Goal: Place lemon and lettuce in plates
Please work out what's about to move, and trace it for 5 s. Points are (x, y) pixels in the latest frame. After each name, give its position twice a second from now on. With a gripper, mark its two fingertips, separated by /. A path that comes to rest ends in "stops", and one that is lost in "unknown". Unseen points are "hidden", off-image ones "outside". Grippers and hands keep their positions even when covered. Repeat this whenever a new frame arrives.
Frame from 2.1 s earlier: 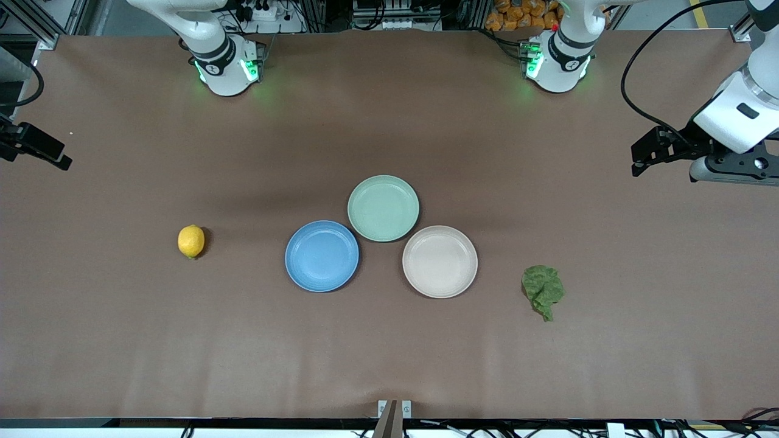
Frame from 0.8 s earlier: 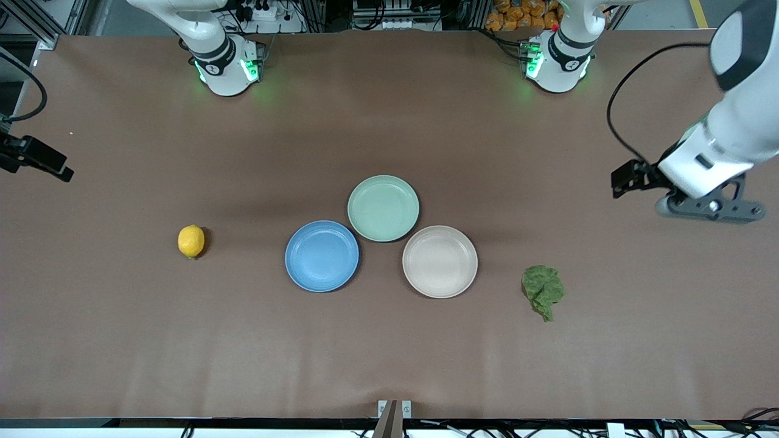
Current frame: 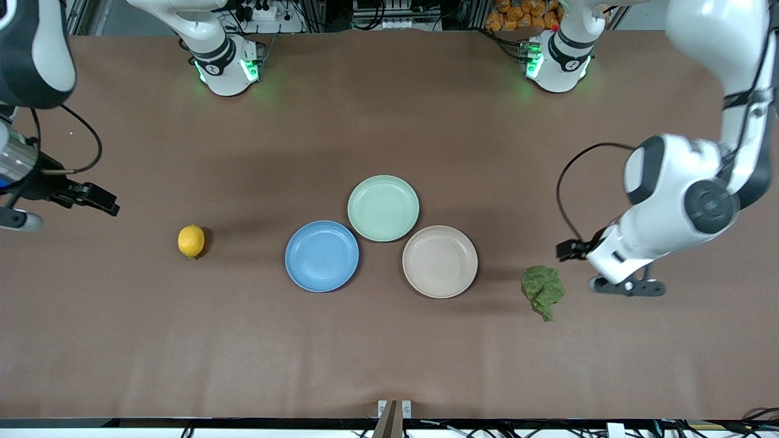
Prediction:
yellow lemon: (191, 241) (191, 241) (191, 241) (191, 241) (191, 241) (191, 241) (192, 242) (195, 245) (215, 248) (253, 252) (291, 255)
green lettuce leaf: (543, 291) (543, 291) (543, 291) (543, 291) (543, 291) (543, 291) (544, 292) (547, 297) (531, 291) (494, 275) (457, 258)
robot's left gripper: (560, 260)/(599, 262) (542, 282)/(577, 282) (537, 288)/(570, 287) (538, 291)/(571, 289) (531, 292)/(564, 293) (528, 295)/(554, 297) (541, 300)/(544, 300) (551, 309)/(552, 309) (532, 301)/(534, 300) (482, 283)/(483, 282) (448, 264)/(449, 264)
robot's right gripper: (75, 205)/(116, 212) (115, 221)/(152, 227) (144, 230)/(178, 236) (164, 239)/(195, 244) (173, 239)/(204, 243) (180, 241)/(209, 245) (187, 242)/(206, 245) (185, 246)/(204, 248) (201, 253)/(222, 254) (245, 255)/(265, 258) (285, 259)/(305, 261)

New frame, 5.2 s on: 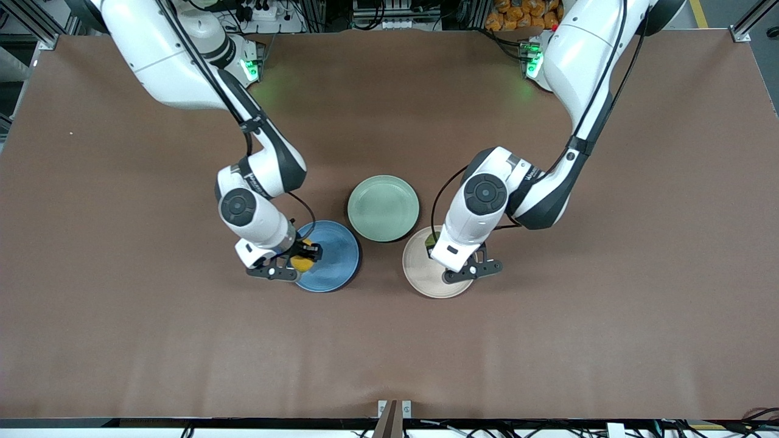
robot's left gripper: (447, 259)/(448, 259) (442, 259)/(466, 254) (499, 289)/(534, 276) (559, 264)/(596, 255) (557, 215)/(594, 208) (560, 201)/(597, 194) (582, 206)/(625, 200) (608, 178)/(657, 176) (613, 166)/(663, 168) (626, 168)/(676, 168) (630, 161)/(681, 162)
robot's right gripper: (295, 257)/(314, 259) (306, 255)/(325, 257) (299, 260)/(330, 261) (289, 266)/(321, 268) (245, 254)/(280, 254) (207, 245)/(244, 244) (164, 219)/(203, 218) (131, 196)/(173, 196) (82, 174)/(126, 179) (42, 157)/(90, 163) (28, 150)/(78, 156)

